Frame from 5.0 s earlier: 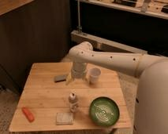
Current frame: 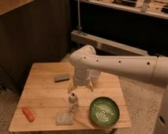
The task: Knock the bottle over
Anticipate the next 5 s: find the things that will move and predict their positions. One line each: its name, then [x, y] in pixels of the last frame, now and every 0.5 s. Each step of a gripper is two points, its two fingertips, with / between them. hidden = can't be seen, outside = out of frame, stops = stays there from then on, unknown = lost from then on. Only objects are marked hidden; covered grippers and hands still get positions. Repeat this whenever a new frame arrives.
robot's right gripper: [89, 90]/[69, 93] [90, 94]/[69, 97] [89, 95]/[68, 99] [88, 96]/[66, 101] [89, 97]/[66, 103] [90, 99]/[67, 107] [86, 101]/[72, 105] [84, 102]/[82, 102] [89, 100]/[88, 100] [101, 100]/[100, 99] [95, 99]/[94, 99]

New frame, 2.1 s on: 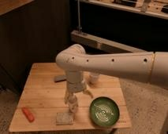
robot's right gripper: [89, 98]/[66, 104] [90, 100]/[67, 107] [85, 101]/[74, 104] [84, 101]/[83, 102] [91, 99]/[90, 99] [101, 100]/[100, 99] [93, 99]/[93, 99] [91, 98]/[90, 97] [87, 98]/[86, 97] [82, 99]/[82, 99] [81, 100]/[79, 99]

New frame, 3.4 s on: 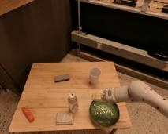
robot's right gripper: [92, 98]/[91, 98] [88, 98]/[87, 97] [83, 99]/[83, 98] [81, 100]/[80, 99] [77, 97]/[76, 97] [76, 95]/[75, 95] [77, 91]/[76, 91] [80, 88]/[79, 87] [81, 88]/[81, 88] [80, 91]/[79, 91] [74, 98]/[73, 98]

